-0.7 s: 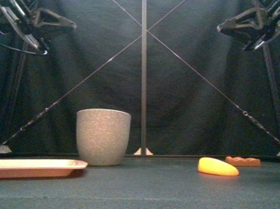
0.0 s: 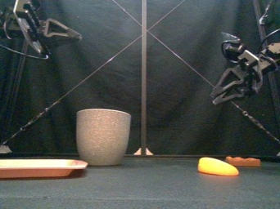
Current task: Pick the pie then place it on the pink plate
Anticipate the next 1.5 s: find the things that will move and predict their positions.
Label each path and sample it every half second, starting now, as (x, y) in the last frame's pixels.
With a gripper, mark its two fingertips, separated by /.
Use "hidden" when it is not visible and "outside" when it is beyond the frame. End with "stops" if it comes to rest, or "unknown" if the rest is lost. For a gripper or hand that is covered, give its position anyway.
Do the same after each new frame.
right gripper: (214, 103)/(212, 96) (235, 137)/(231, 128) (240, 155)/(236, 150) (243, 166)/(238, 163)

